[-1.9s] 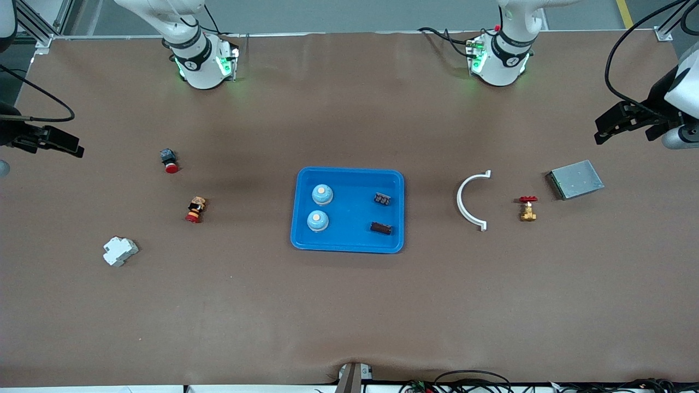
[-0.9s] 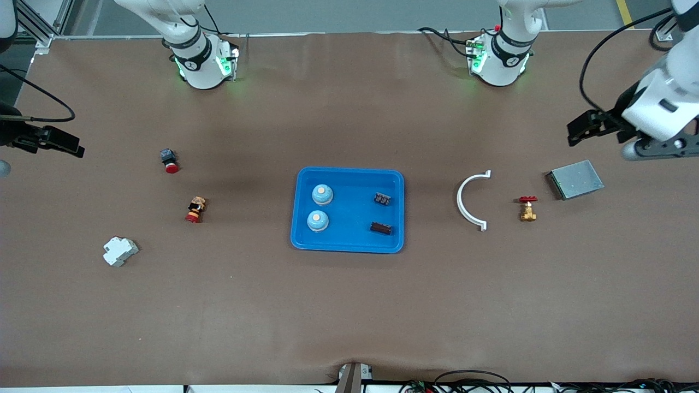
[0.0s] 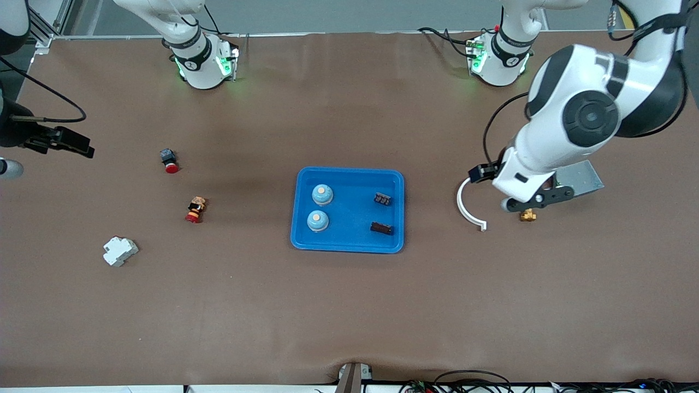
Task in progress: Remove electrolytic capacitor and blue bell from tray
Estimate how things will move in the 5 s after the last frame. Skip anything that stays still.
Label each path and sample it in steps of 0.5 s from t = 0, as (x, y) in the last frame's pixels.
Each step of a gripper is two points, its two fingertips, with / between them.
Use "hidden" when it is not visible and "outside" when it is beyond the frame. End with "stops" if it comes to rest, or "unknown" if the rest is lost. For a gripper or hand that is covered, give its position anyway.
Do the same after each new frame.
robot's left gripper: (478, 179)/(514, 171) (420, 195)/(450, 180) (390, 205)/(413, 186) (380, 207)/(393, 187) (377, 209)/(387, 190) (379, 206)/(385, 195) (381, 207)/(386, 198) (407, 205)/(412, 195) (463, 200)/(467, 190) (498, 197)/(502, 186) (496, 200)/(500, 191)
robot's right gripper: (50, 150)/(92, 154) (87, 149)/(127, 156) (121, 158)/(160, 166) (174, 165)/(214, 168) (200, 182)/(237, 189) (246, 184)/(279, 193) (271, 195)/(301, 205) (285, 203)/(314, 213) (295, 213)/(322, 223) (297, 215)/(323, 225) (304, 214)/(330, 223)

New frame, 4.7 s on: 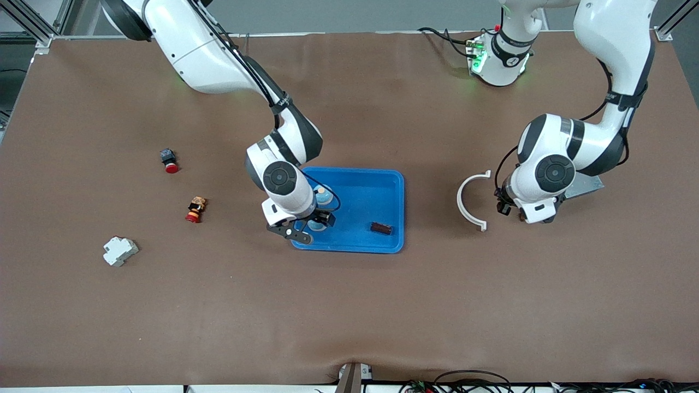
blue bell: (317, 221) (317, 221) (317, 221) (316, 220) (268, 210) (220, 201) (148, 190) (107, 194) (110, 208) (124, 216) (142, 222)
dark brown cylindrical capacitor: (381, 228) (381, 228) (381, 228) (381, 228) (381, 228) (381, 228) (381, 228) (381, 228) (381, 228) (388, 227) (399, 226)
robot's left gripper: (501, 199)/(505, 190) (493, 202)/(497, 193) (488, 204)/(492, 194) (493, 210)/(504, 185) (479, 219)/(488, 190) (429, 228)/(434, 198) (387, 233)/(393, 204) (377, 233)/(381, 212) (377, 235)/(381, 215) (378, 231)/(380, 223) (391, 231)/(393, 221)
robot's right gripper: (300, 214)/(327, 223) (304, 214)/(330, 223) (306, 214)/(332, 222) (311, 217)/(329, 222) (312, 217)/(330, 223) (257, 198)/(281, 202) (134, 183)/(160, 180) (91, 192)/(114, 186) (98, 205)/(120, 200) (119, 216)/(139, 211) (135, 221)/(154, 216)

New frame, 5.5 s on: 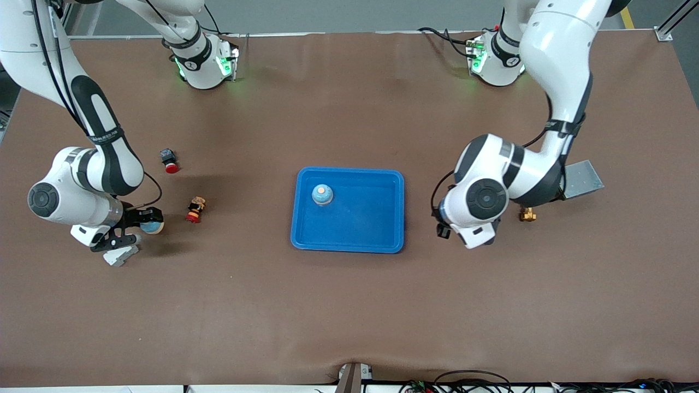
dark brown cylindrical capacitor: (442, 216) (492, 209) (537, 211) (552, 223) stops
robot's left gripper: (439, 220)/(442, 210) (488, 209)/(492, 199) (532, 208)/(537, 200) (548, 226)/(554, 219) (553, 230)/(559, 223) (550, 231)/(560, 218) (548, 238)/(565, 216) (549, 238)/(567, 214) (555, 234)/(575, 210) (552, 232)/(573, 208) (554, 227)/(577, 202)
robot's right gripper: (142, 224)/(160, 220) (145, 224)/(163, 220) (144, 225)/(163, 220) (139, 222)/(165, 215) (144, 208)/(175, 207) (187, 195)/(218, 200) (231, 195)/(261, 204) (276, 201)/(304, 210) (294, 201)/(321, 210) (302, 197)/(329, 205) (310, 197)/(336, 203)

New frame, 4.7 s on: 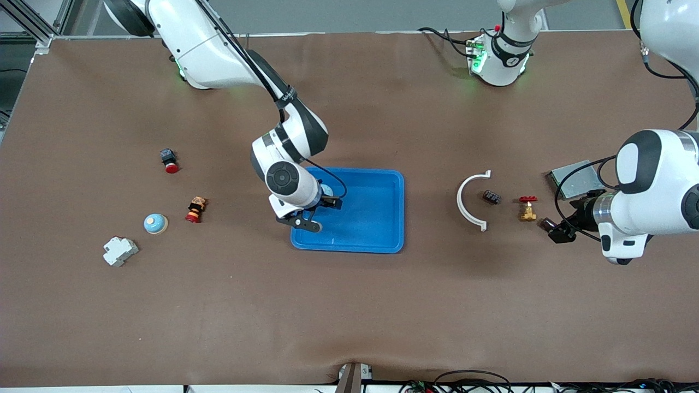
blue bell: (322, 194) (322, 194) (321, 195) (321, 195) (319, 195) (272, 197) (228, 205) (211, 216) (218, 219) stops
robot's left gripper: (550, 230)/(572, 206) (555, 226)/(578, 201) (551, 224)/(575, 199) (547, 214)/(573, 190) (553, 196)/(584, 174) (580, 182)/(621, 170) (604, 178)/(650, 167) (608, 160)/(655, 152) (600, 138)/(645, 131) (604, 128)/(650, 122) (597, 127)/(643, 125)
robot's right gripper: (307, 197)/(334, 204) (309, 196)/(335, 203) (310, 191)/(336, 198) (315, 192)/(334, 197) (312, 193)/(332, 198) (271, 190)/(292, 195) (217, 204)/(241, 206) (200, 217)/(222, 216) (210, 218)/(230, 218) stops

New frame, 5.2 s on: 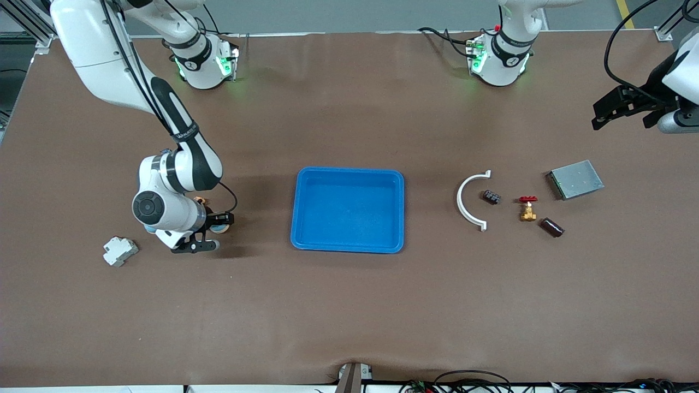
robot's right gripper: (210, 223)/(229, 221) (205, 222)/(232, 219) (194, 209)/(223, 207) (176, 190)/(209, 188) (141, 158)/(177, 157) (95, 139)/(132, 142) (46, 140)/(87, 143) (38, 144)/(80, 147) (35, 135)/(77, 139) stops

